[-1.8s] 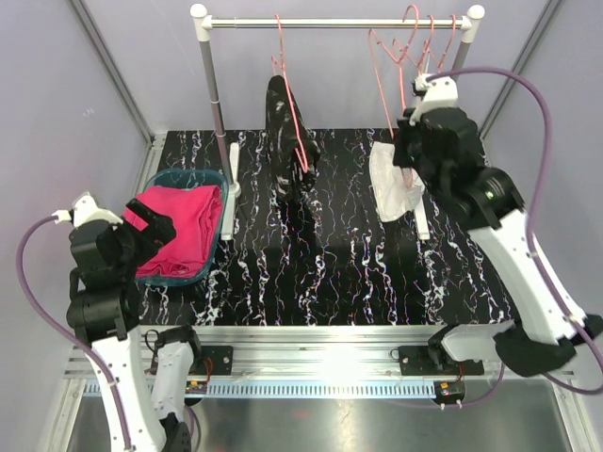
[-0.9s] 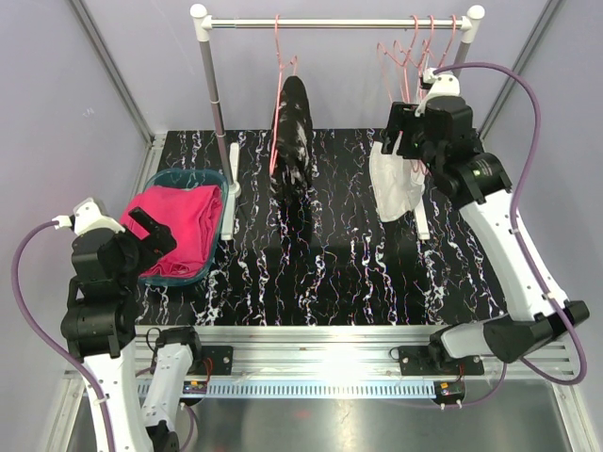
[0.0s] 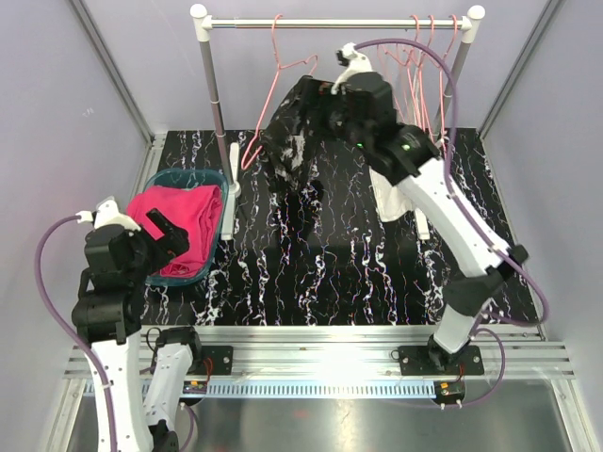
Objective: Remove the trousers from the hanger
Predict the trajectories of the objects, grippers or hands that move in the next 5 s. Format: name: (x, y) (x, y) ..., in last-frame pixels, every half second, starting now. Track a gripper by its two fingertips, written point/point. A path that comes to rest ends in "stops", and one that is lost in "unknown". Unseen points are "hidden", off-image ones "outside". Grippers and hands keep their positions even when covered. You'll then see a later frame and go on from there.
black and white patterned trousers: (291, 139) (286, 143) (286, 143) (288, 141) (297, 137) (294, 143) (314, 136) (312, 136) (333, 145) (333, 132) (334, 164)
pink plastic hanger: (277, 98) (274, 98) (273, 97) (274, 95) (285, 96) (295, 97) (310, 94) (318, 93) (329, 85) (339, 74) (344, 108)
robot's left gripper: (153, 250)/(185, 231) (160, 254)/(191, 236) (164, 254)/(194, 237) (165, 253)/(196, 237) (168, 254)/(199, 238) (169, 253)/(200, 237) (170, 253)/(201, 238) (171, 252)/(202, 237) (177, 247)/(207, 235) (181, 231)/(211, 221) (246, 194)/(277, 206)
robot's right gripper: (283, 117)/(317, 120) (264, 111)/(296, 114) (266, 122)/(299, 124) (237, 91)/(269, 96) (265, 110)/(273, 111) (300, 119)/(305, 118) (318, 118)/(325, 116) (326, 120)/(326, 120) (335, 107)/(335, 107) (341, 93)/(341, 92) (361, 118)/(362, 118)

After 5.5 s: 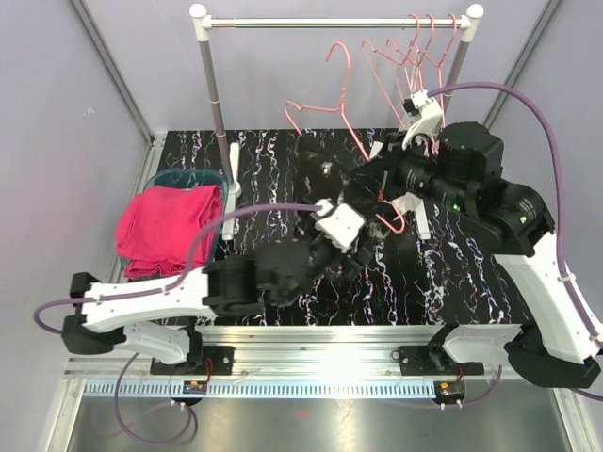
black and white patterned trousers: (336, 202) (343, 184) (333, 181) (330, 172) (330, 175) (329, 172) (328, 166) (326, 159) (324, 156) (329, 153) (332, 143)
pink plastic hanger: (348, 147) (364, 139) (361, 138) (363, 137) (360, 138) (359, 140) (363, 142) (367, 132) (368, 127) (372, 126) (378, 127)
robot's left gripper: (334, 206)/(370, 236) (331, 195)/(363, 215) (345, 190)/(348, 191) (332, 184)/(347, 192) (330, 186)/(343, 193) (332, 177)/(346, 183) (337, 173)/(338, 174) (334, 170)/(335, 171) (328, 165)/(346, 175) (333, 159)/(360, 173) (344, 151)/(346, 152)
robot's right gripper: (353, 171)/(353, 171) (367, 170)/(367, 170) (363, 170)/(363, 170) (372, 170)/(372, 170) (367, 165)/(367, 165) (359, 170)/(360, 170) (363, 177)/(363, 177) (373, 165)/(373, 165) (379, 162)/(379, 162) (384, 165)/(384, 165) (385, 168)/(385, 167)

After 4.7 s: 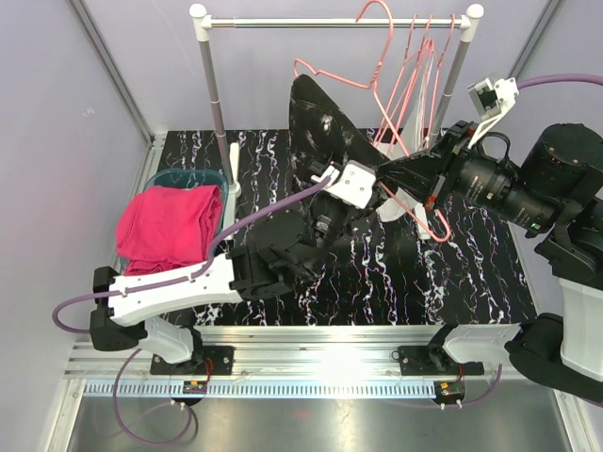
black and white patterned trousers: (332, 152) (333, 139) (330, 165) (304, 166) (244, 156) (122, 201) (129, 223) (156, 231) (160, 229) (169, 229) (175, 228)
pink plastic hanger: (374, 126) (381, 128) (376, 146) (362, 181) (365, 187) (386, 170) (393, 169) (399, 170) (400, 173) (398, 173) (384, 167)
robot's left gripper: (333, 154)/(364, 169) (345, 149)/(346, 149) (323, 146)/(324, 147) (293, 139)/(294, 140) (223, 114)/(225, 114) (105, 170)/(107, 170) (125, 202)/(126, 202) (163, 197)/(164, 197) (187, 203)/(188, 203) (170, 183)/(206, 179) (160, 235)/(182, 210)
robot's right gripper: (383, 166)/(383, 166) (387, 169)/(387, 169) (387, 181)/(387, 181) (367, 212)/(367, 212) (370, 215)/(371, 215) (391, 202)/(392, 202) (396, 206)/(396, 206) (406, 212)/(406, 212) (406, 214)/(406, 214) (409, 211)/(409, 211) (390, 199)/(390, 199)

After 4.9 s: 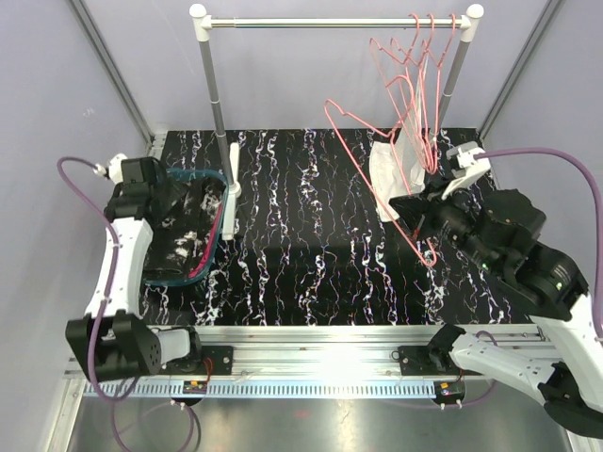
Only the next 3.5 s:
pink plastic hanger: (386, 168) (376, 167) (376, 126) (379, 112) (382, 99) (376, 89) (375, 92) (371, 94)
robot's left gripper: (150, 217)/(175, 193) (172, 247)/(190, 222) (151, 226)/(175, 199) (159, 239)/(193, 227) (143, 248)/(181, 238) (119, 248)/(163, 241) (120, 259)/(163, 251) (127, 260)/(168, 254)
robot's right gripper: (393, 199)/(393, 199) (380, 194)/(381, 194) (377, 155)/(378, 155) (375, 120)/(376, 120) (368, 126)/(383, 128) (406, 169)/(446, 167) (454, 225)/(498, 226) (444, 238)/(486, 238)

